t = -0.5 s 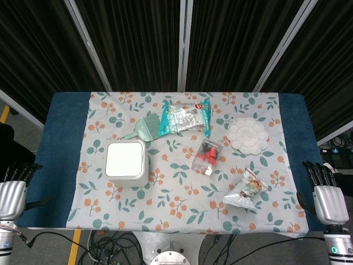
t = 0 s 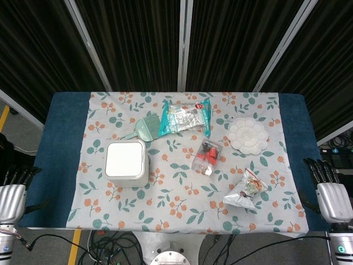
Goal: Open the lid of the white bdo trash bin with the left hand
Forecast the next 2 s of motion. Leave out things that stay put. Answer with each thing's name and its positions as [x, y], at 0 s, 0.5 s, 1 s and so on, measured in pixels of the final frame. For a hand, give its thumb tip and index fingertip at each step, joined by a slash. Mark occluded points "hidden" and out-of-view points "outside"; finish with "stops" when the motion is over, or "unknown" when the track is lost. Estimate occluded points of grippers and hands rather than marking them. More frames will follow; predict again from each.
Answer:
white trash bin lid: [125, 159] [125, 159] [125, 159] [126, 159] [122, 139]
left robot hand: [49, 202]/[42, 169] [87, 193]/[92, 162] [117, 198]/[132, 171] [120, 198]/[135, 172] [82, 177]/[82, 145]
right robot hand: [299, 191]/[304, 160] [303, 181]/[306, 149] [304, 179]/[307, 147] [306, 181]/[308, 148] [308, 183]/[311, 150]

